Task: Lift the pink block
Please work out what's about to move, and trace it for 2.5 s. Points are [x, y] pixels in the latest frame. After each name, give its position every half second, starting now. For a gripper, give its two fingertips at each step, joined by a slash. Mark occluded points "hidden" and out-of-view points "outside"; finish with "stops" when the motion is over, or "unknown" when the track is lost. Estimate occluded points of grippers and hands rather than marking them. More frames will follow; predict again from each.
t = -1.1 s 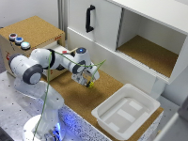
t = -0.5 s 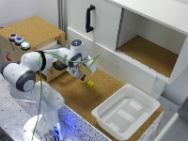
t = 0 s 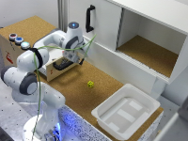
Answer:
gripper: [85, 57]/[77, 52] [76, 43]/[65, 41] [67, 40]/[56, 41] [66, 44]/[56, 45] [69, 49]/[59, 50] [71, 52]/[61, 52]

